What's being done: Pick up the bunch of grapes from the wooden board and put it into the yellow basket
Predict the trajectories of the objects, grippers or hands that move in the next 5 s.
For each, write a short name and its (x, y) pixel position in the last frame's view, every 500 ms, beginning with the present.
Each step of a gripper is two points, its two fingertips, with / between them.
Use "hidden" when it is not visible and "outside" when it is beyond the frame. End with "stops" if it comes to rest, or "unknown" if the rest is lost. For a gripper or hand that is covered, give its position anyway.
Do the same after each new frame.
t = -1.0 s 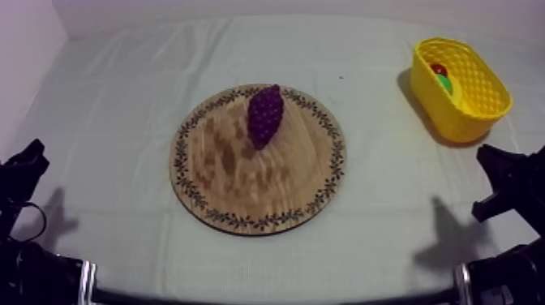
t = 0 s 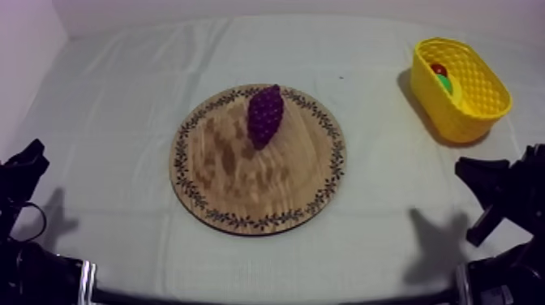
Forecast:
purple bunch of grapes: (265, 116) (265, 116) (265, 116) (265, 116) (265, 116) (265, 116) (265, 116) (265, 116) (265, 116) (265, 109) (271, 75)
robot's right gripper: (461, 165)/(461, 165) (450, 106)/(450, 106) (384, 35)/(385, 35) (304, 49)/(304, 49) (274, 46)/(288, 41) (256, 53)/(310, 38) (256, 85)/(310, 71) (246, 116)/(296, 101) (248, 119)/(286, 107) (253, 113)/(287, 102) (255, 74)/(294, 62)

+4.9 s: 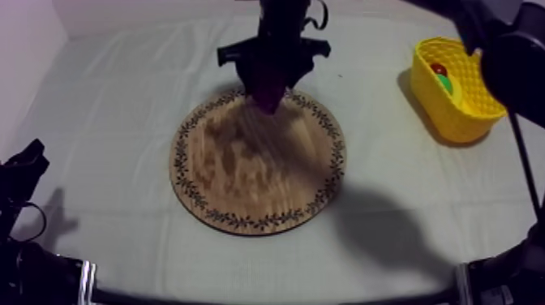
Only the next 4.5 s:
purple bunch of grapes: (267, 83) (286, 43) (370, 36) (458, 48) (471, 68) (473, 88) (473, 103) (474, 112) stops
robot's right gripper: (255, 87)/(293, 75) (270, 44)/(311, 32) (353, 40)/(390, 34) (455, 49)/(487, 49) (474, 67)/(504, 67) (450, 86)/(491, 84) (459, 65)/(501, 66) (482, 77)/(506, 77) (490, 121)/(492, 121) (486, 162)/(487, 162)

